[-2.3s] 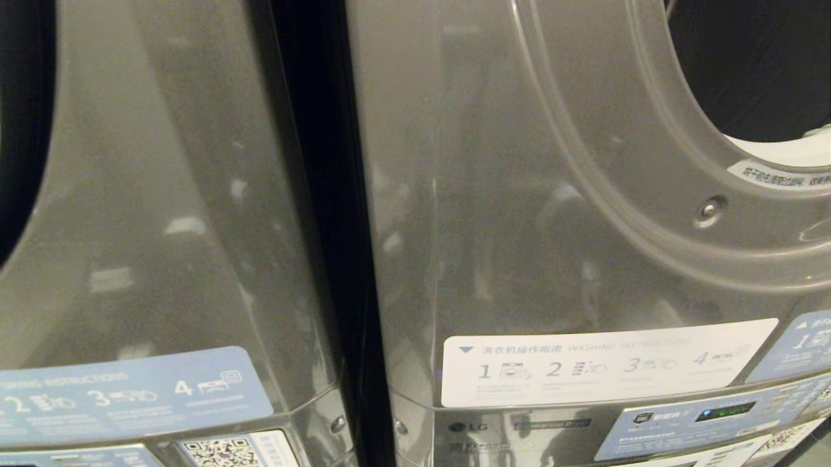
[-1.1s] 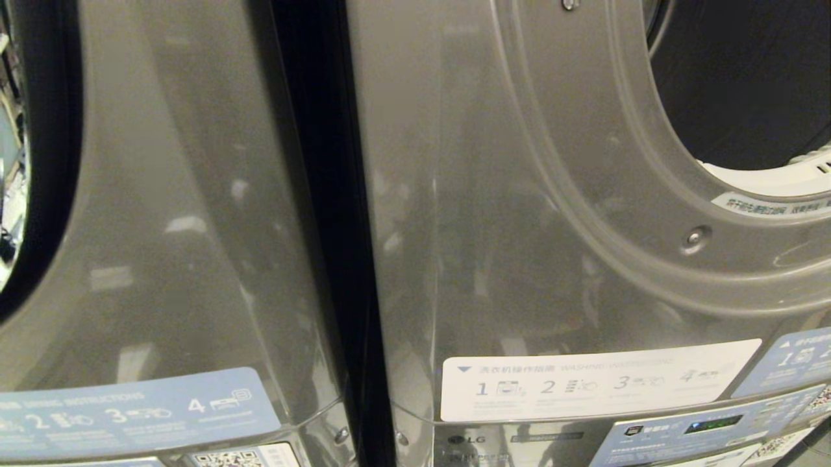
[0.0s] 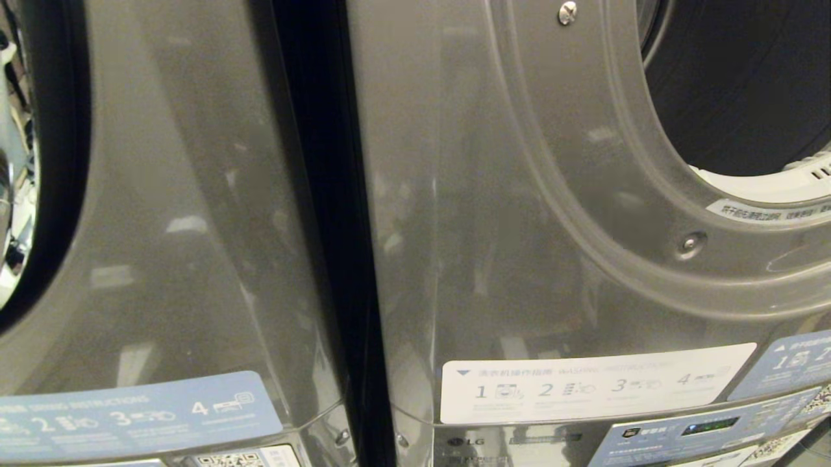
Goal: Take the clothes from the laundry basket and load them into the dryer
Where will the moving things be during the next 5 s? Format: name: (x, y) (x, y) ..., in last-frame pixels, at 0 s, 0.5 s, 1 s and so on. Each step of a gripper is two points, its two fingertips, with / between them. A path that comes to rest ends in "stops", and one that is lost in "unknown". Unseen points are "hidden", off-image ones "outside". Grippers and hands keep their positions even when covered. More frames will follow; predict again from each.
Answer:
black garment: hidden hidden (789, 266) (789, 264) (789, 261) (785, 258) (777, 255) (769, 252) (769, 262) (769, 272) (769, 278)
black right gripper: outside outside outside outside outside outside outside (651, 77)/(656, 67) (634, 106)/(639, 95) (617, 134)/(622, 124) (604, 148)/(609, 137)

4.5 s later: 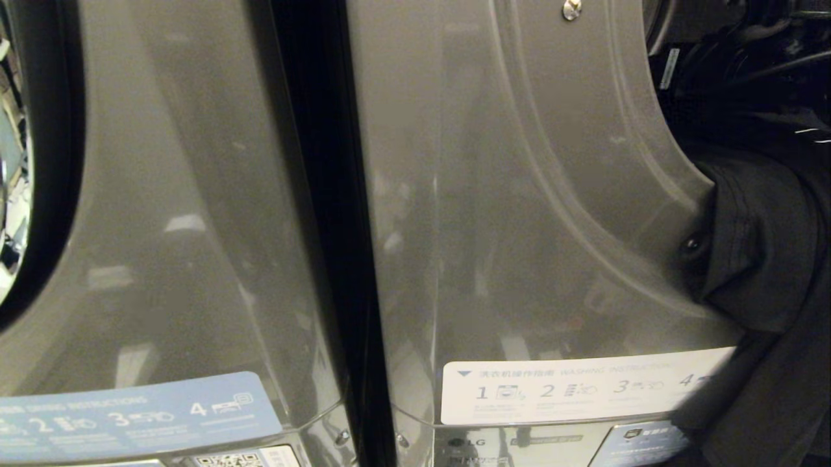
black right gripper: (615, 136)/(621, 126) (603, 149)/(608, 138) (591, 161)/(596, 150) (611, 111)/(616, 101) (605, 122)/(610, 112) (599, 175)/(604, 165) (602, 176)/(608, 166) (623, 133)/(628, 123) (638, 99)/(643, 89) (660, 80)/(666, 71) (687, 66)/(695, 59)

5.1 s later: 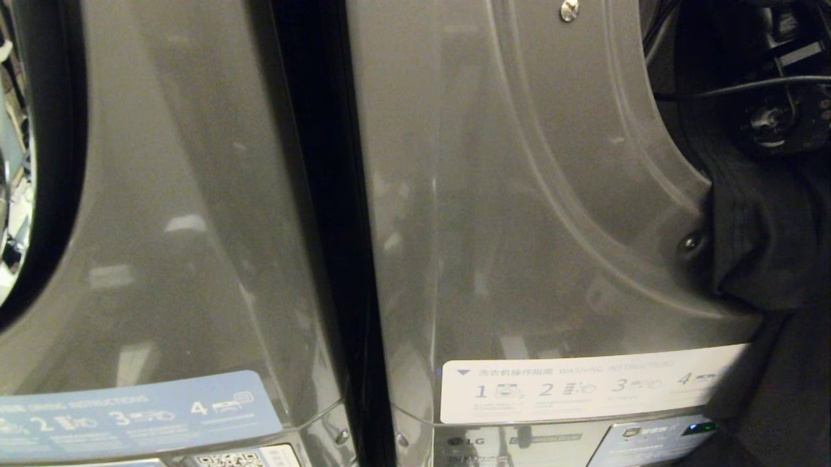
black garment: (771, 257) (768, 278) (766, 285) stops
black right gripper: (695, 62)/(702, 56) (630, 80)/(638, 72) (606, 101)/(613, 93) (583, 135)/(605, 100) (565, 148)/(591, 99) (571, 136)/(598, 90) (592, 113)/(620, 75) outside outside outside outside

